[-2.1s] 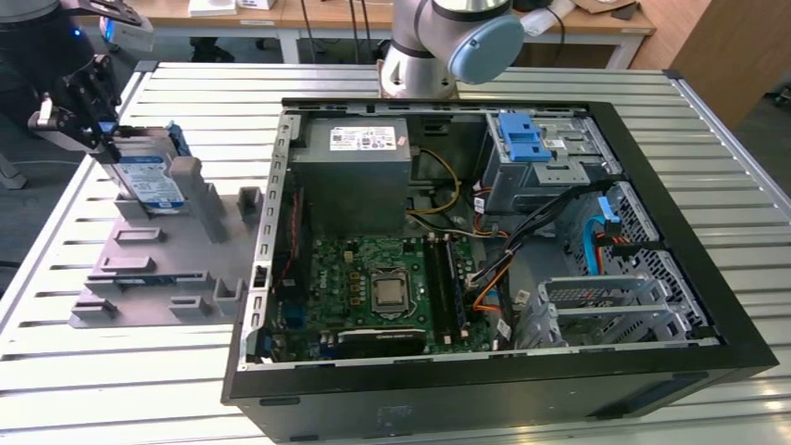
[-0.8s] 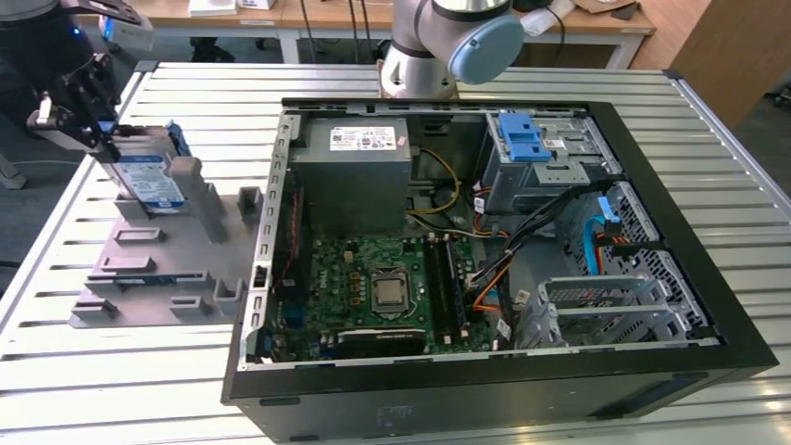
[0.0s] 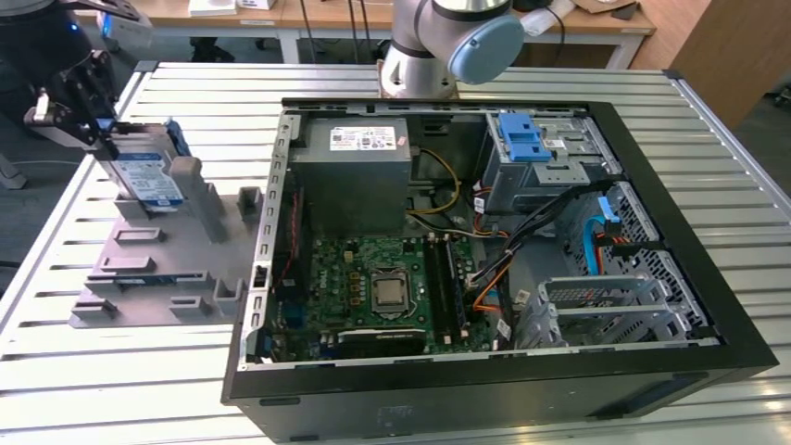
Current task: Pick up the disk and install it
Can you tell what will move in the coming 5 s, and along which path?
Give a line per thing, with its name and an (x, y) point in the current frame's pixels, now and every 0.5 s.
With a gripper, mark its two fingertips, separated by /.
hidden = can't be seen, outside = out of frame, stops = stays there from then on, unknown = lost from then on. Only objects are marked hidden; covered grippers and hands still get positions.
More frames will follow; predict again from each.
hard disk in blue caddy: (152, 166) (151, 164) (149, 163) (149, 161) (148, 160) (147, 158) (145, 156) (144, 154) (143, 152) stops
gripper: (119, 148)/(111, 163) (118, 146)/(110, 161) (117, 146)/(109, 160) (116, 144)/(108, 159) (115, 142)/(107, 157) (113, 139)/(105, 154) (112, 137)/(103, 152) (110, 135)/(102, 150) (109, 132)/(100, 147) (107, 129)/(98, 144) (105, 126)/(96, 141)

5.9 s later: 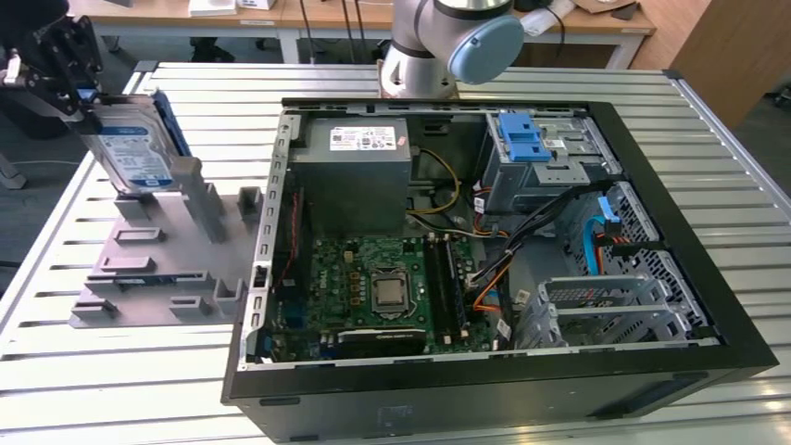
hard disk in blue caddy: (138, 143) (137, 141) (136, 139) (135, 137) (133, 135) (132, 133) (131, 131) (130, 128) (129, 126) stops
gripper: (103, 122)/(94, 137) (101, 120)/(92, 135) (100, 118)/(91, 133) (99, 116)/(89, 131) (97, 113)/(88, 128) (95, 111)/(86, 126) (94, 108)/(84, 123) (92, 106)/(83, 121) (91, 104)/(81, 119) stops

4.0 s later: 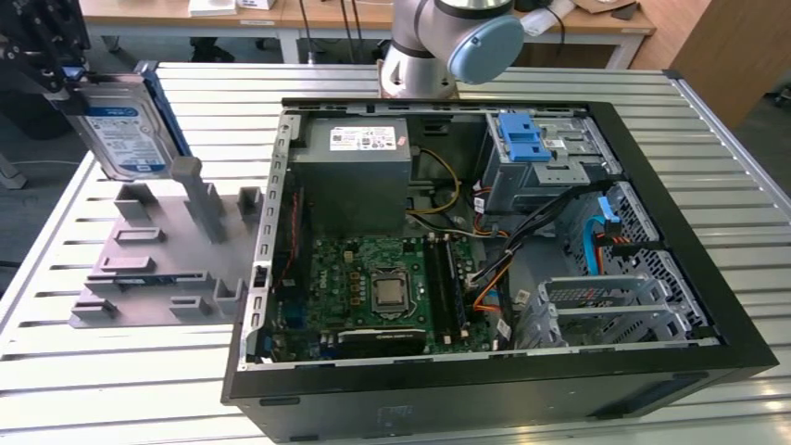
hard disk in blue caddy: (129, 126) (128, 124) (127, 122) (126, 120) (126, 118) (125, 116) (123, 114) (122, 112) (121, 109) stops
gripper: (91, 104)/(81, 119) (90, 101)/(79, 116) (88, 99)/(78, 114) (87, 97)/(77, 112) (85, 95)/(75, 110) (84, 92)/(74, 107) (83, 90)/(72, 105) (81, 88)/(71, 103) (80, 86)/(69, 101) stops

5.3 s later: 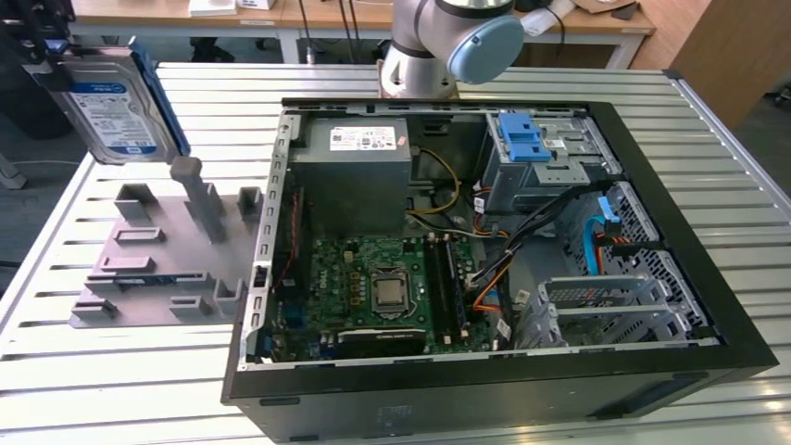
hard disk in blue caddy: (119, 103) (117, 101) (116, 99) (115, 96) (113, 93) (111, 90) (110, 88) (108, 84) (107, 81) (105, 78) (104, 75)
gripper: (77, 80)/(66, 95) (75, 78)/(64, 93) (74, 75)/(62, 90) (72, 73)/(61, 88) (70, 70)/(59, 85) (68, 67)/(56, 81) (66, 63)/(54, 78) (64, 60)/(52, 75) (62, 57)/(50, 71) (60, 53)/(47, 68) (58, 49)/(45, 64)

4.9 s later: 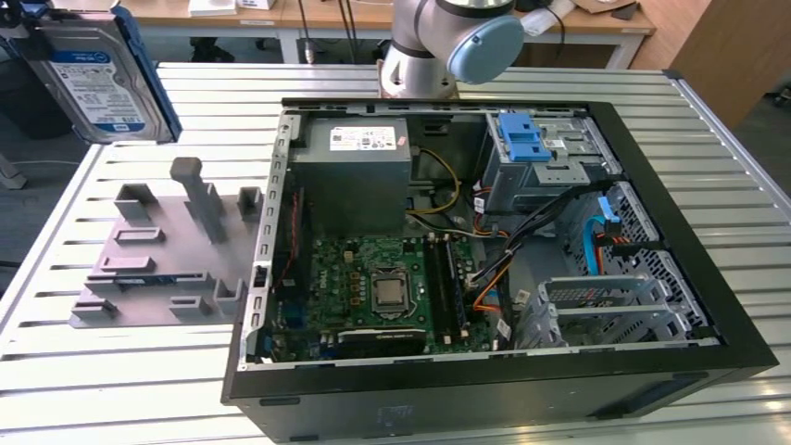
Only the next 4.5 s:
hard disk in blue caddy: (104, 75) (103, 73) (101, 70) (99, 67) (98, 63) (96, 59) (94, 55) (92, 51) (90, 47) (88, 44)
gripper: (58, 50)/(45, 65) (56, 47)/(43, 61) (54, 43)/(41, 58) (51, 39)/(38, 54) (49, 35)/(35, 49) (46, 31)/(32, 45) (43, 26)/(29, 40) (40, 22)/(26, 36) (37, 17)/(23, 31) (34, 12)/(20, 26)

